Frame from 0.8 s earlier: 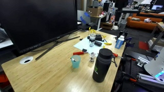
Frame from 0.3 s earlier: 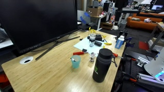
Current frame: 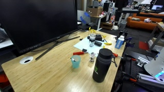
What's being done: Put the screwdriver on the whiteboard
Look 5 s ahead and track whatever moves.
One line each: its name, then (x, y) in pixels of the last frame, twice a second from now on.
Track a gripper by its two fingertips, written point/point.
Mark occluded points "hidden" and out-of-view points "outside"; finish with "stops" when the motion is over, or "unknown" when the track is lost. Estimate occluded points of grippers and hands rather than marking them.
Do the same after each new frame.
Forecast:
gripper: (117, 20)/(116, 25) (118, 28)/(117, 32) (118, 32)/(117, 36) (117, 36)/(117, 40) (117, 43)/(117, 46) (117, 44)/(118, 48) (114, 47)/(115, 51) (114, 50)/(115, 55) (113, 52)/(114, 56) (112, 51)/(112, 56) (111, 53)/(111, 55)

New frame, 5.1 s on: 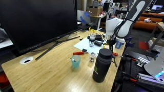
red-handled screwdriver: (117, 55) (114, 53) (114, 53) (113, 53) (114, 52) (116, 52) hidden hidden hidden hidden (98, 53)
small clear shaker: (92, 57) (92, 57) (92, 57) (92, 57) (92, 57) (92, 57) (92, 57) (92, 57) (89, 57) (88, 57) (87, 56)
gripper: (111, 53)/(111, 55) (109, 51)/(109, 53) (107, 53)/(109, 54) (106, 53)/(108, 54) (110, 55)/(114, 55) (110, 54)/(114, 55) (110, 57)/(114, 57) (104, 57)/(108, 56) (99, 58)/(102, 57) (98, 58)/(101, 56) (94, 57)/(101, 53)

